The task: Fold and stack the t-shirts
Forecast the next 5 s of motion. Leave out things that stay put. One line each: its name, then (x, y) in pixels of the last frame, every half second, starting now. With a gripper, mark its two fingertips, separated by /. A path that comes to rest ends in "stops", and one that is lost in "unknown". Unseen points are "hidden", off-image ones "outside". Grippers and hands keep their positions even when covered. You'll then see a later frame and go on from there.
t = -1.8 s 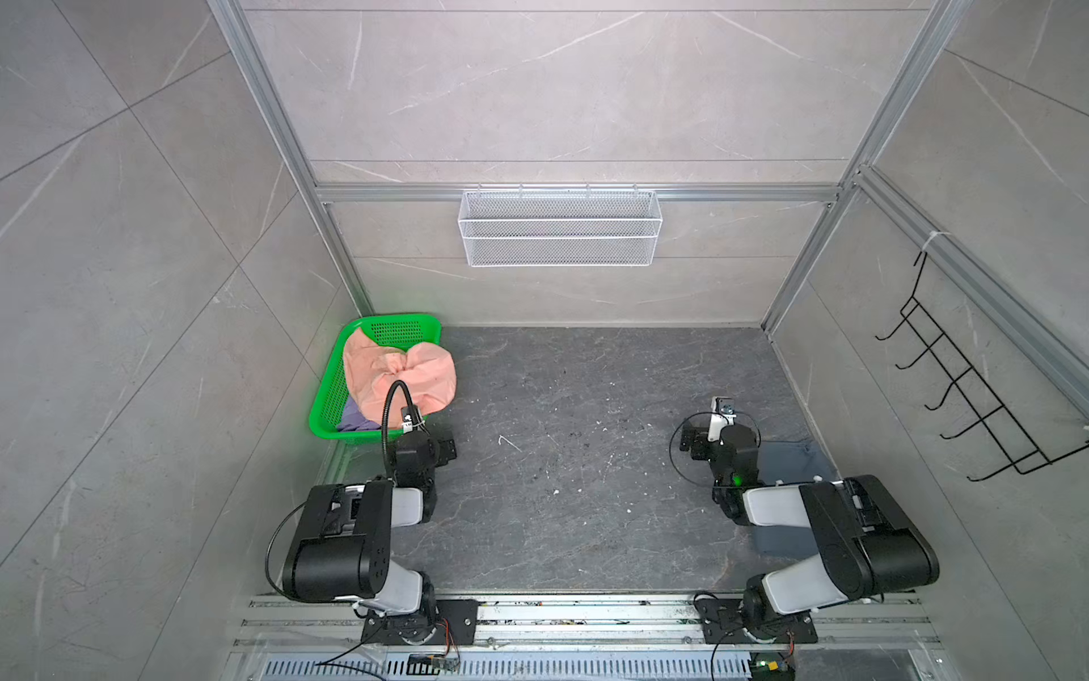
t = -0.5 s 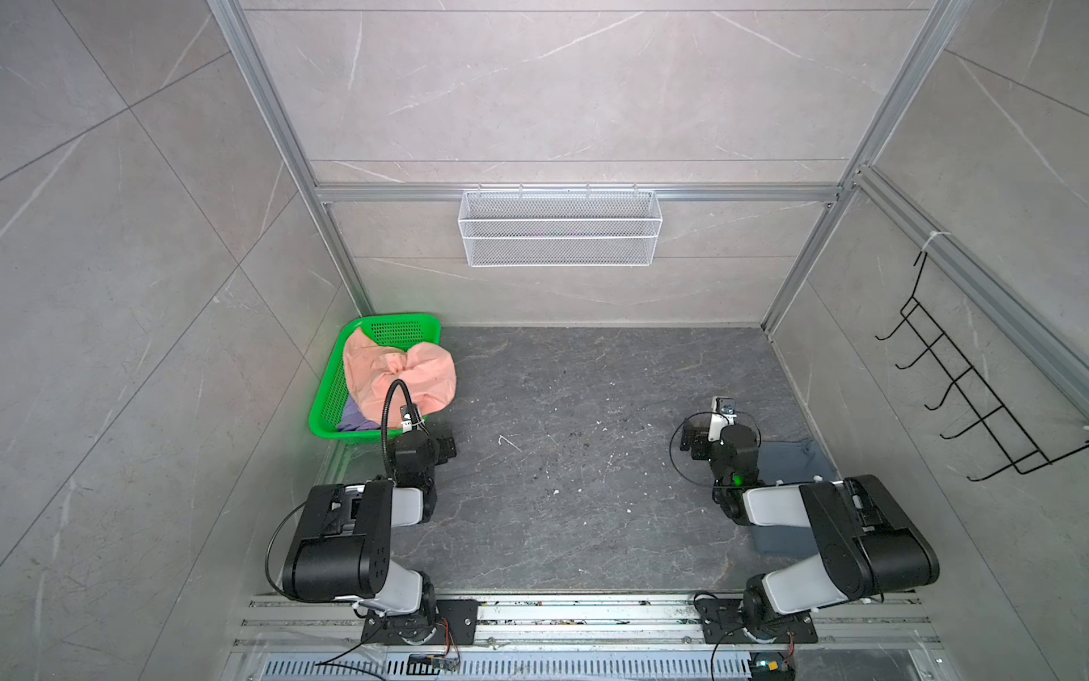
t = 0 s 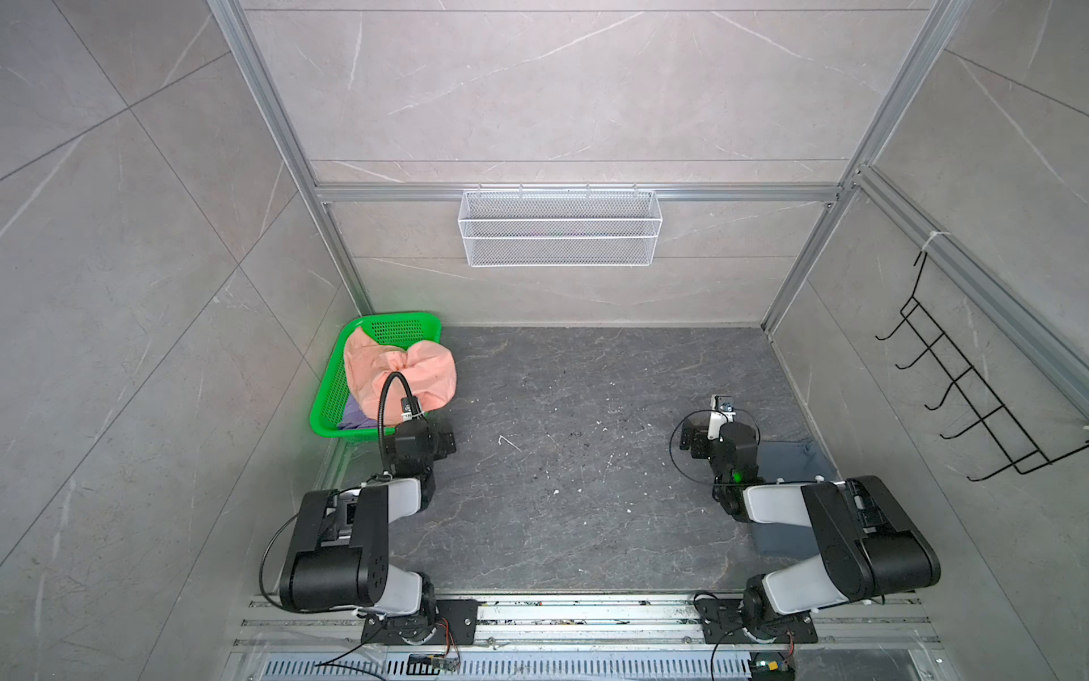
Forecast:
peach printed t-shirt: (398, 375) (408, 352) (410, 354) (412, 356) (413, 358) (410, 357) (407, 356) (456, 371) (529, 398) (570, 405) (565, 402)
green plastic basket: (378, 375) (390, 356) stops
purple t-shirt: (381, 392) (395, 371) stops
robot's left gripper: (399, 434)/(439, 425) (423, 400)/(461, 382) (498, 382)/(533, 362) (464, 370)/(500, 348) (403, 362)/(436, 345) (429, 366)/(433, 364) (416, 341)/(417, 341) (410, 260)/(411, 260) (509, 256)/(509, 256) (565, 308)/(566, 308) (556, 352)/(557, 352)
robot's right gripper: (686, 419)/(726, 421) (654, 353)/(687, 362) (591, 370)/(622, 378) (605, 356)/(642, 372) (591, 357)/(629, 369) (550, 381)/(585, 392) (549, 386)/(586, 396) (581, 382)/(620, 387) (595, 399)/(631, 395) (618, 406)/(656, 403) (608, 422)/(645, 425)

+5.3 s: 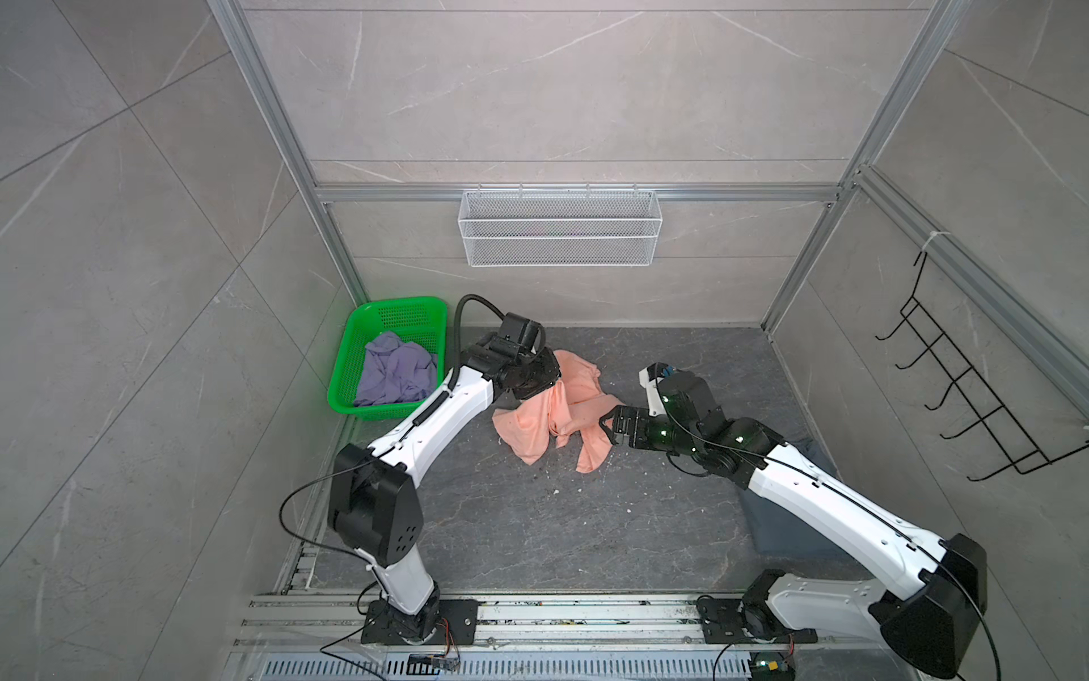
peach printed t-shirt: (556, 410) (554, 404) (552, 405) (553, 405) (554, 405) (555, 405) (556, 406) (563, 414) (572, 424) stops
robot's left gripper: (554, 373)/(555, 373) (523, 367)/(524, 366) (504, 382)/(522, 363) (475, 428)/(501, 411) (461, 478)/(489, 461) (457, 483)/(487, 467) (458, 485)/(488, 471) (479, 476)/(508, 466) (509, 492)/(538, 487) (519, 502)/(546, 501) (526, 499)/(527, 499)
robot's right gripper: (600, 422)/(637, 426) (572, 446)/(605, 446) (545, 444)/(570, 443) (546, 444)/(563, 444) (543, 432)/(553, 433) (547, 439)/(564, 439) (551, 434)/(553, 434) (572, 450)/(572, 450) (576, 459)/(579, 458) (579, 466)/(596, 464) (567, 460)/(584, 458)

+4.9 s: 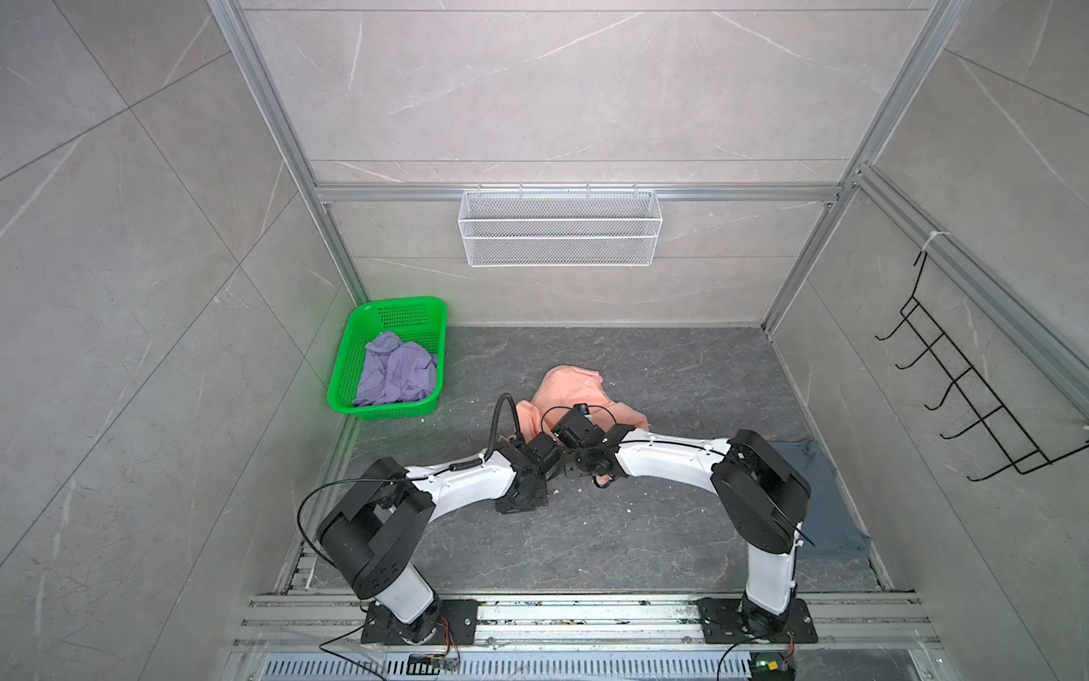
peach printed t-shirt: (575, 422) (575, 421) (575, 419) (574, 426) (573, 431) (573, 431) (573, 425) (577, 398) (575, 361) (551, 363) (562, 421)
robot's left gripper: (525, 499)/(529, 499) (517, 502)/(518, 502) (501, 488)/(502, 488) (473, 454)/(474, 454) (472, 455)/(472, 455) (471, 455)/(472, 454) (466, 453)/(467, 452) (439, 375)/(439, 375) (366, 259)/(367, 259) (231, 230)/(233, 230) (413, 184)/(414, 184)
robot's right gripper: (570, 461)/(588, 459) (566, 460)/(583, 458) (580, 459)/(581, 459) (591, 472)/(607, 466) (590, 480)/(604, 475) (587, 477)/(600, 471) (598, 471)/(599, 470) (673, 394)/(673, 394) (789, 246)/(790, 246) (874, 233)/(875, 233) (746, 280)/(747, 280)

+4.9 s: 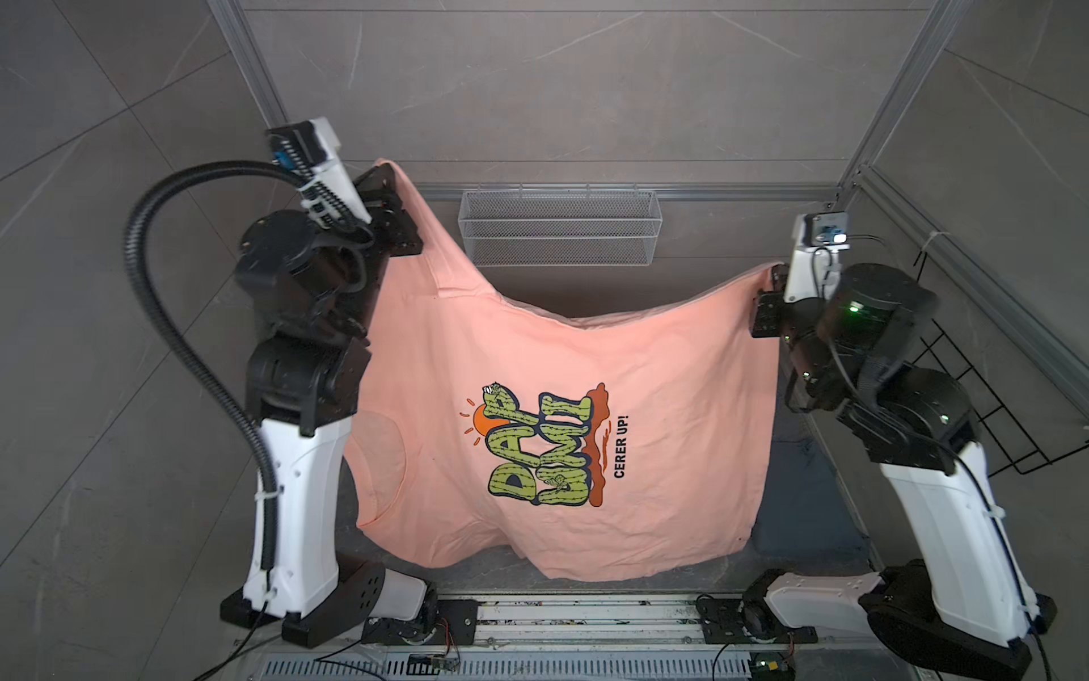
peach printed t-shirt: (558, 421) (575, 421) (590, 417) (589, 419) (589, 419) (589, 419) (589, 419) (589, 419) (583, 409) (574, 393) (565, 377)
robot's left gripper: (367, 171)/(368, 170) (483, 237)/(484, 237) (467, 313)/(502, 309) (453, 419)/(486, 407) (471, 503)/(501, 486) (487, 506)/(509, 490) (494, 502)/(505, 494) (498, 497)/(498, 496) (494, 496)/(494, 496) (485, 466)/(486, 466) (412, 325)/(413, 324)
robot's right gripper: (777, 265)/(778, 265) (730, 325)/(731, 325) (699, 357)/(699, 357) (698, 344)/(714, 345) (693, 382)/(720, 391) (693, 449)/(720, 465) (696, 457)/(723, 482) (701, 469)/(732, 500) (714, 476)/(729, 493) (719, 470)/(719, 470) (768, 318)/(769, 319)

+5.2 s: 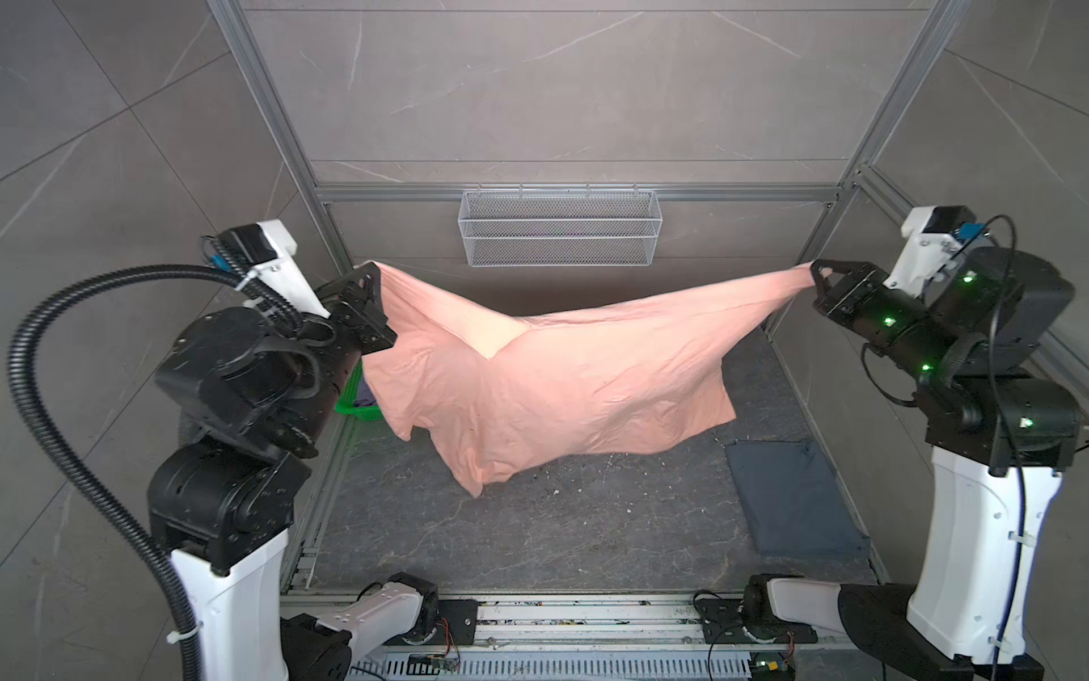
peach printed t-shirt: (561, 371) (570, 370) (575, 366) (575, 356) (575, 362) (572, 426) (572, 429) (573, 435) stops
robot's left gripper: (358, 272)/(359, 271) (294, 210)/(294, 210) (419, 187)/(419, 187) (369, 154)/(370, 154) (437, 412)/(437, 412) (457, 511)/(457, 511) (458, 518)/(458, 517) (457, 535)/(471, 515) (478, 450)/(499, 431) (490, 454)/(511, 436) (481, 457)/(500, 438)
robot's right gripper: (814, 265)/(815, 266) (836, 231)/(837, 232) (784, 232)/(785, 232) (828, 200)/(828, 201) (723, 401)/(724, 401) (721, 449)/(721, 449) (724, 462)/(725, 462) (733, 484)/(748, 491) (709, 415)/(722, 425) (671, 436)/(682, 446) (666, 433)/(677, 443)

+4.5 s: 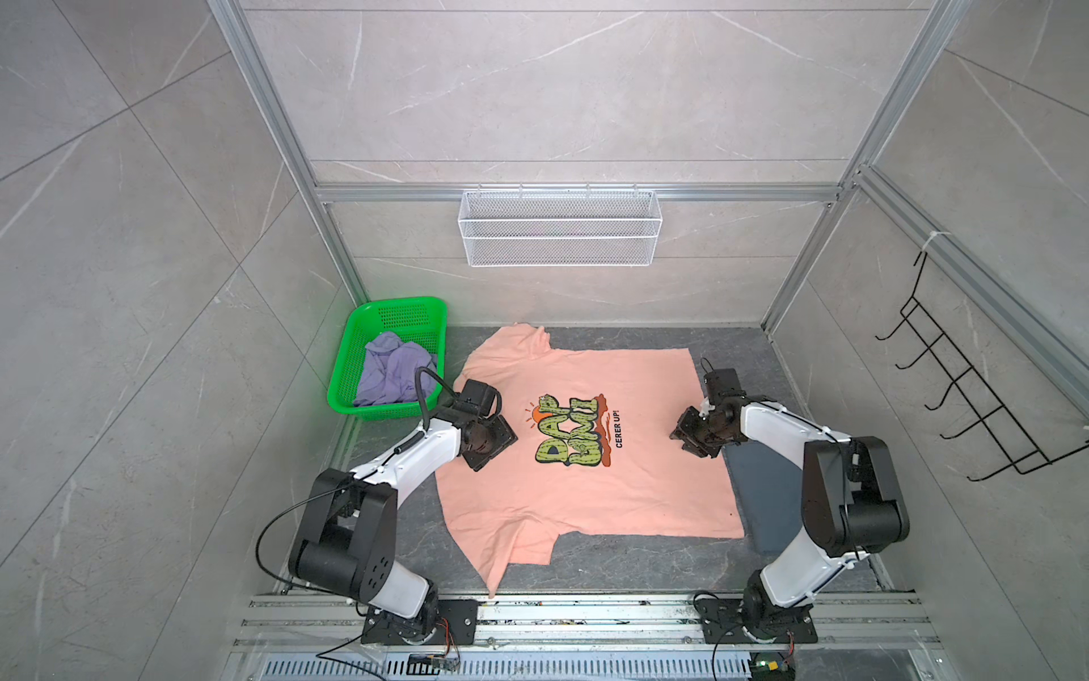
robot's left gripper: (490, 454)/(511, 437) (481, 457)/(500, 438) (478, 432)/(497, 416) (495, 433)/(524, 419) (526, 507)/(566, 502) (552, 524)/(591, 521) (575, 509)/(614, 506) (473, 487)/(510, 463) (465, 499)/(496, 471) (452, 533)/(482, 500) (467, 457)/(503, 434)
robot's right gripper: (671, 436)/(682, 446) (666, 433)/(677, 443) (664, 418)/(675, 427) (676, 405)/(697, 421) (678, 429)/(713, 453) (684, 435)/(722, 457) (685, 439)/(725, 458) (672, 453)/(707, 477) (670, 467)/(704, 493) (678, 480)/(712, 509) (673, 415)/(705, 442)

